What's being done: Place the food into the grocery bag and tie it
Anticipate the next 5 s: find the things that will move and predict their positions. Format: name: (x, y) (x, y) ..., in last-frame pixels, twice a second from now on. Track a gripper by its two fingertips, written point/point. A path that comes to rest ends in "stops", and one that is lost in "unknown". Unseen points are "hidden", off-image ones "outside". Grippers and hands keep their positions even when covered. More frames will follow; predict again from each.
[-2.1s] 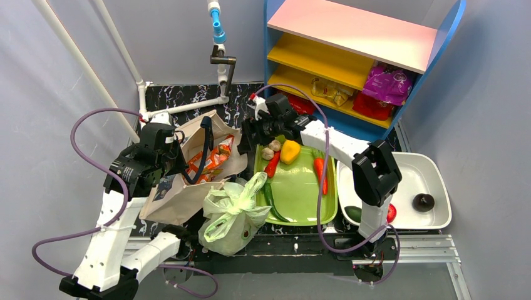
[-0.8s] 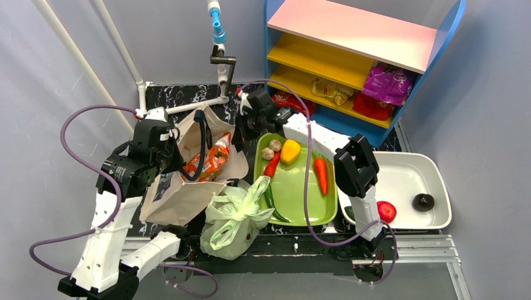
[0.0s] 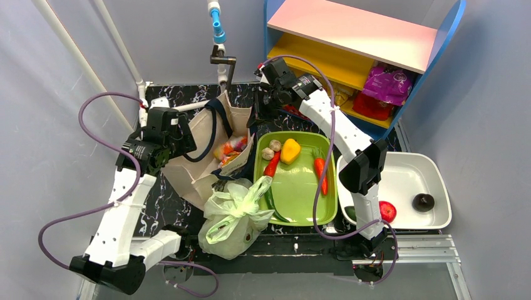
knotted light green plastic bag: (235, 219) (235, 219) (235, 219) (235, 219) (235, 219) (235, 219) (235, 219) (234, 220) (234, 220) (234, 217) (235, 204)
orange snack packet: (230, 151) (229, 152) (228, 151) (227, 149) (226, 142) (224, 146) (223, 148) (223, 148) (222, 150) (219, 152) (218, 153)
robot's left gripper: (171, 149)/(189, 143) (173, 142)/(193, 137) (162, 135)/(189, 130) (186, 140)/(186, 140) (183, 146)/(183, 146) (185, 147)/(186, 147) (187, 149)/(187, 149) (187, 150)/(187, 150) (186, 153)/(187, 152) stops
robot's right gripper: (248, 125)/(248, 125) (245, 124)/(245, 124) (244, 121)/(244, 121) (240, 116)/(240, 116) (235, 100)/(248, 100) (254, 146)/(265, 136) (258, 201)/(255, 174) (248, 219)/(240, 190) (240, 214)/(239, 205) (239, 201)/(239, 200) (236, 166)/(236, 165)

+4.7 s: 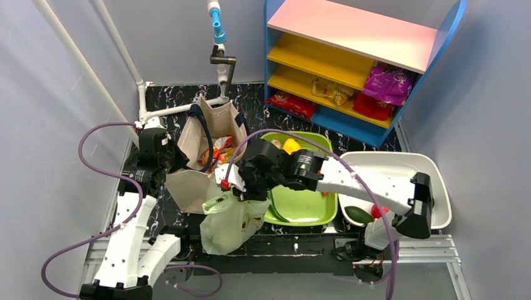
knotted light green plastic bag: (234, 215) (236, 195) (226, 160) (217, 137) (213, 138) (210, 139) (210, 141) (212, 142) (214, 142) (216, 143) (219, 147)
robot's right gripper: (239, 199)/(239, 199) (236, 164)/(236, 163) (230, 116)/(230, 115) (212, 54)/(212, 54) (204, 101)/(204, 100) (208, 123)/(208, 123) (191, 132)/(191, 132) (195, 126)/(195, 126) (203, 126)/(203, 125) (210, 132)/(211, 132) (212, 141)/(212, 141)

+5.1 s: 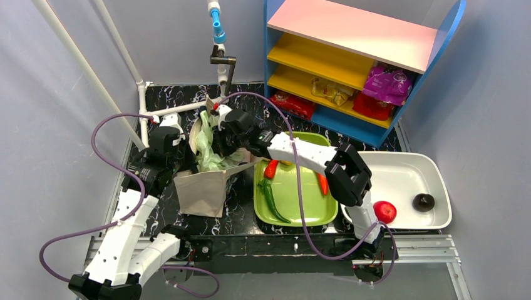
knotted light green plastic bag: (219, 148) (220, 151) (220, 151) (221, 150) (221, 150) (220, 151) (219, 150) (217, 149) (216, 147) (214, 150) (211, 156)
robot's left gripper: (195, 156)/(195, 156) (196, 156)/(196, 156) (196, 156)/(196, 156) (195, 155)/(196, 155) (196, 155)/(196, 155) (196, 154)/(196, 154) (216, 158)/(216, 158) (213, 161)/(213, 161) (195, 153)/(195, 153) (185, 152)/(185, 152) (169, 163)/(191, 157)
robot's right gripper: (210, 152)/(210, 151) (206, 163)/(206, 163) (202, 159)/(215, 145) (241, 148)/(258, 133) (253, 158)/(269, 151) (252, 150)/(252, 150) (220, 128)/(220, 128) (221, 132)/(221, 132) (235, 126)/(235, 126) (241, 131)/(241, 131) (233, 132)/(250, 131)

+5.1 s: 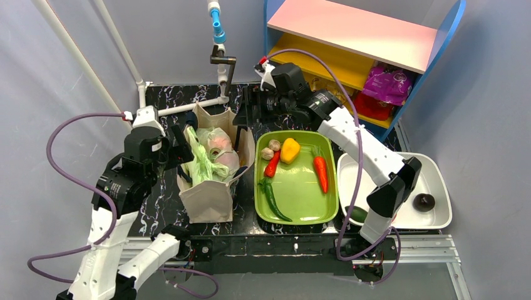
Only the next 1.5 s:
robot's left gripper: (164, 152)/(189, 146) (157, 146)/(187, 140) (163, 139)/(192, 135) (178, 131)/(206, 129)
robot's right gripper: (233, 121)/(252, 119) (255, 111)/(275, 107) (298, 144)/(319, 141) (312, 148)/(334, 150)

